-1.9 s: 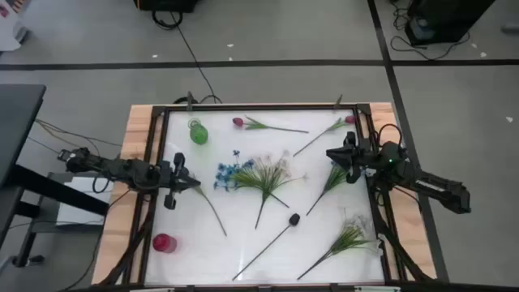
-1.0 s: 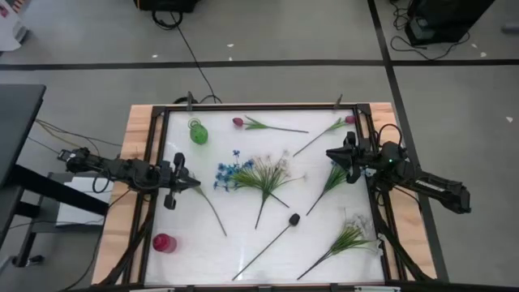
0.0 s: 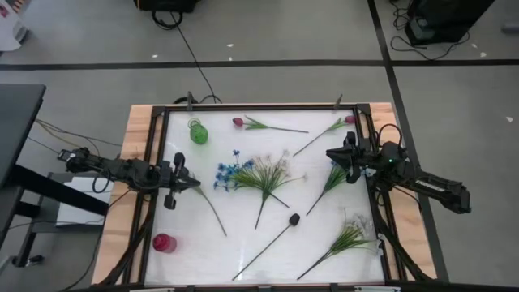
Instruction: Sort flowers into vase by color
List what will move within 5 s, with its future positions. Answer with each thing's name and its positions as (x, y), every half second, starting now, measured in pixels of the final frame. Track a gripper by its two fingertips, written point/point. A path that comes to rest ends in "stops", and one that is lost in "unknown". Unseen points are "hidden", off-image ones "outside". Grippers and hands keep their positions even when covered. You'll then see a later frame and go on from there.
robot's left gripper: (200, 184)/(200, 185) (200, 179)/(200, 181) (197, 157)/(197, 158) (197, 157)/(196, 158) (201, 161)/(201, 161) (197, 162)/(197, 162) (199, 167)/(200, 168) (198, 165)/(201, 169) (197, 164)/(202, 168) (197, 165)/(202, 168) (200, 160)/(205, 163)
robot's right gripper: (326, 153)/(326, 151) (326, 154)/(326, 151) (334, 148)/(333, 146) (346, 121)/(345, 120) (325, 131)/(324, 131) (300, 132)/(301, 132) (302, 169)/(305, 169) (313, 196)/(323, 196) (323, 190)/(336, 194) (328, 179)/(338, 184) (332, 175)/(333, 176)

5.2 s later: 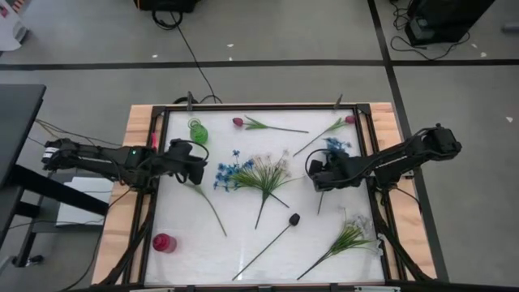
dense blue flower bunch: (331, 168) (302, 156) (272, 140) (242, 123) (215, 107) (208, 103) (205, 101) (192, 96) (171, 89) (177, 90) (178, 89)
robot's left gripper: (204, 159)/(208, 162) (207, 156)/(211, 160) (206, 155)/(210, 158) (204, 143)/(208, 147) (202, 125)/(206, 130) (211, 120)/(217, 129) (214, 122)/(214, 122) (201, 112)/(201, 113) (183, 109)/(184, 109) (186, 104)/(186, 104) (186, 101)/(186, 101)
robot's right gripper: (325, 172)/(327, 173) (299, 160)/(300, 160) (271, 133)/(271, 132) (237, 129)/(237, 128) (211, 120)/(211, 119) (206, 118)/(206, 117) (207, 118)/(206, 114) (221, 107)/(220, 100) (260, 97)/(262, 90) (280, 107)/(282, 100) (283, 105)/(285, 98)

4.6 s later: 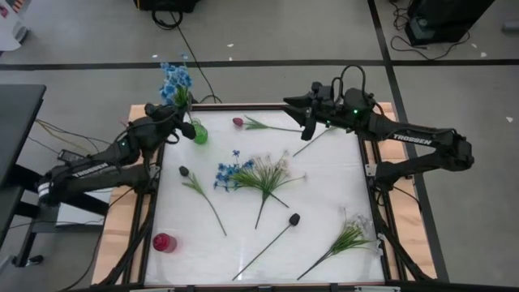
dense blue flower bunch: (178, 90) (178, 89) (179, 89) (182, 94) (183, 99) (184, 102) (184, 105) stops
robot's left gripper: (186, 104)/(187, 104) (186, 101)/(187, 101) (188, 102)/(189, 103) (189, 106)/(189, 107) (191, 115)/(192, 116) (186, 114)/(193, 117) (175, 134)/(184, 134) (181, 164)/(187, 163) (201, 190)/(206, 186) (197, 195)/(203, 191) (203, 197)/(209, 193)

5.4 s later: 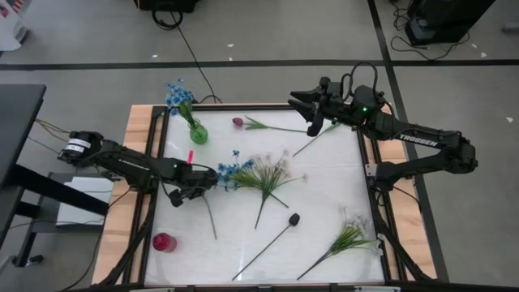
black tulip with green leaves: (204, 197) (205, 193) (215, 175) (216, 143) (200, 98) (190, 86) (186, 88) (184, 97) (187, 101) stops
robot's left gripper: (201, 194)/(202, 194) (205, 191)/(205, 191) (216, 187)/(216, 187) (223, 145)/(223, 145) (204, 92)/(204, 92) (193, 87)/(193, 87) (188, 92)/(188, 92) (183, 98)/(186, 99) (182, 105)/(190, 107) (181, 109)/(189, 114) (215, 126)/(219, 126)

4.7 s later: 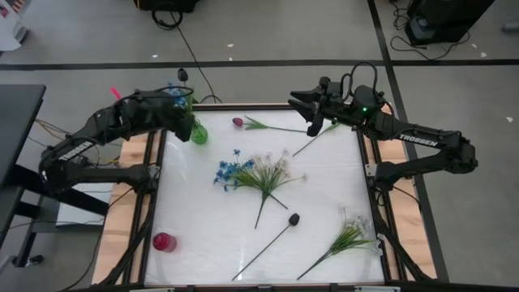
spreading blue flower bunch: (244, 178) (244, 178) (244, 178) (244, 178) (245, 178) (246, 178) (247, 176) (248, 176) (252, 172) (259, 156) (246, 116)
robot's left gripper: (187, 111)/(195, 116) (228, 139)/(231, 136) (236, 174)/(240, 169) (247, 184)/(251, 181) (263, 191)/(267, 187) (256, 185)/(260, 182) (250, 183)/(254, 179) (252, 181)/(253, 181) (256, 177)/(256, 177) (268, 163)/(268, 163) (254, 130)/(254, 130)

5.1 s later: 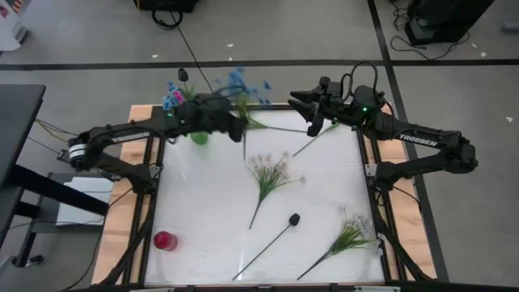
spreading blue flower bunch: (242, 106) (200, 82) (182, 88) (184, 92) (186, 97) (187, 102) (189, 106) (191, 110) stops
robot's left gripper: (246, 118)/(246, 119) (207, 88)/(208, 89) (195, 96)/(196, 96) (195, 102)/(196, 103) (195, 106)/(196, 107) (189, 110)/(197, 114) (180, 116)/(189, 123) (177, 130)/(185, 137) (180, 165)/(188, 170) (192, 181)/(199, 184) (205, 197)/(213, 198)

